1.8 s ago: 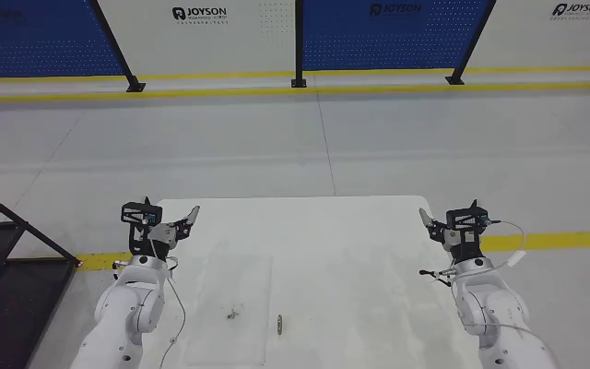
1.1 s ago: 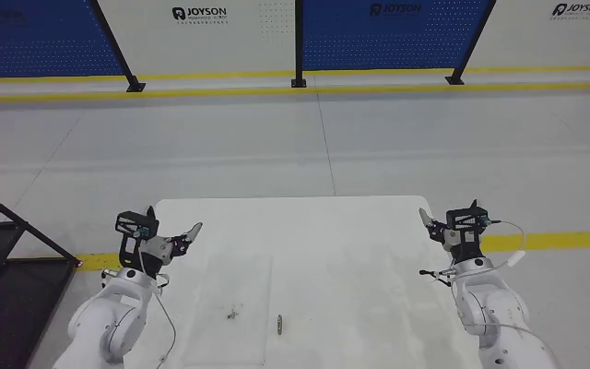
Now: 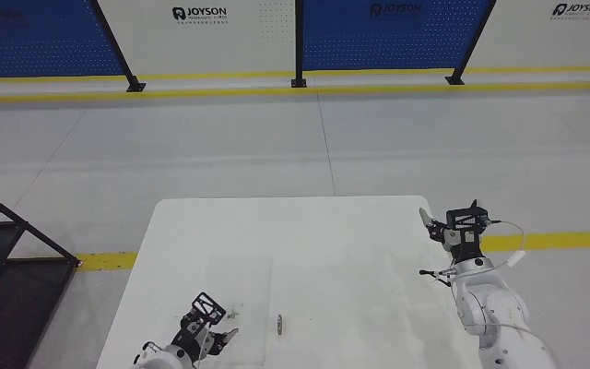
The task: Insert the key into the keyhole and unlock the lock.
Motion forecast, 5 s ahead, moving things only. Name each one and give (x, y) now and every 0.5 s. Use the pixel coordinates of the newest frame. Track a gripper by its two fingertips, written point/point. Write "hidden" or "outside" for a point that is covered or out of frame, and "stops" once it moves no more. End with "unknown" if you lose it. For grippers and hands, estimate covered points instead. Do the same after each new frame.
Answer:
silver key: (232, 315) (232, 315) hidden hidden hidden hidden hidden (226, 295) (226, 295) (227, 294) (234, 292)
brass padlock: (279, 325) (279, 325) (279, 325) (279, 325) (279, 325) (279, 325) (279, 325) (279, 325) (279, 325) (278, 303) (288, 294)
left gripper: (206, 300)/(238, 328) (221, 309)/(241, 318) (222, 309)/(237, 315) (223, 308)/(233, 312) (224, 307)/(229, 309) (224, 301)/(228, 304) (224, 296)/(226, 298) (224, 292)/(225, 294) (224, 292)/(225, 294) (226, 289)/(226, 292) (230, 288)/(231, 291)
right gripper: (419, 208)/(476, 199) (419, 208)/(476, 199) (419, 208)/(476, 199) (419, 208)/(476, 199) (410, 218)/(464, 206) (360, 267)/(404, 242) (311, 317)/(345, 278) (272, 352)/(295, 310) (275, 329)/(283, 322) (272, 303)/(278, 298) (283, 292)/(289, 287)

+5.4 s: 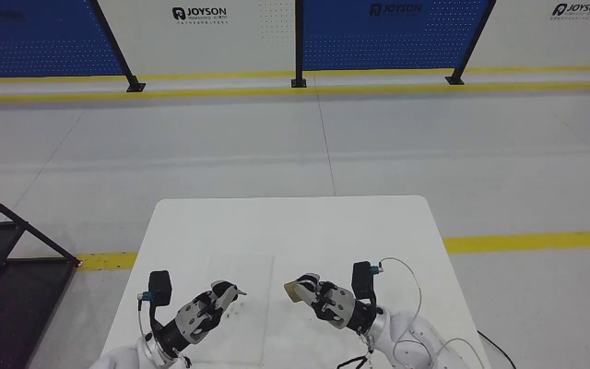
silver key: (240, 292) (240, 284) (242, 281) (245, 280) (254, 281) (263, 282) (268, 283) (270, 285) (273, 286) stops
brass padlock: (299, 289) (304, 279) (300, 275) (293, 272) (291, 275) (289, 278) (288, 280) stops
left gripper: (235, 287)/(236, 290) (232, 281)/(231, 282) (233, 279)/(232, 280) (236, 278)/(234, 280) (244, 279)/(243, 281) (253, 280)/(251, 282) (259, 280)/(259, 283) (263, 278)/(266, 284) (264, 282)/(268, 289) (264, 285)/(268, 291) (265, 287)/(270, 290)
right gripper: (295, 287)/(301, 281) (303, 275)/(307, 271) (300, 270)/(304, 267) (293, 268)/(298, 265) (291, 271)/(295, 267) (289, 273)/(293, 269) (287, 275)/(292, 271) stops

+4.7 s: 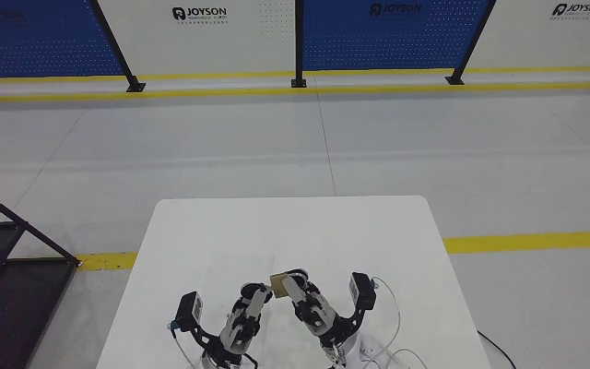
left gripper: (264, 285)/(269, 290) (266, 288)/(271, 291) (269, 293)/(273, 295) (270, 296)/(273, 298) (269, 295)/(272, 297) (268, 293)/(271, 297) (268, 292)/(271, 298) (253, 285)/(278, 311) (227, 277)/(264, 321) (248, 282)/(270, 316) (267, 292)/(273, 301)

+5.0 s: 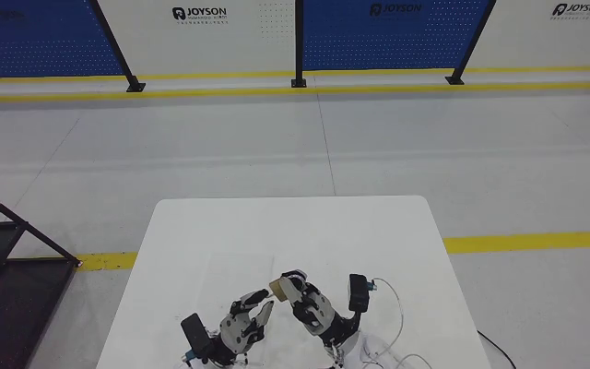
silver key: (273, 294) (272, 295) (271, 296) (269, 294) (266, 295) (265, 295) (265, 295) (265, 292) (267, 288) (254, 295) (244, 302)
brass padlock: (286, 286) (283, 287) (280, 287) (276, 285) (275, 285) (274, 285) (275, 285) (276, 281) (277, 277) (262, 283) (248, 291)
left gripper: (267, 292)/(273, 301) (268, 294)/(272, 300) (268, 296)/(272, 300) (267, 296)/(270, 298) (265, 295)/(267, 298) (261, 292)/(265, 297) (261, 292)/(265, 297) (246, 287)/(258, 304) (226, 281)/(250, 314) (203, 279)/(223, 315) (187, 279)/(201, 310)
right gripper: (281, 279)/(288, 276) (279, 282)/(285, 277) (276, 285)/(282, 278) (274, 289)/(279, 275) (275, 288)/(281, 279) (274, 287)/(280, 279) (274, 287)/(281, 279) (275, 284)/(282, 276) (276, 281)/(283, 274) (261, 286)/(268, 278) (239, 297)/(253, 288)

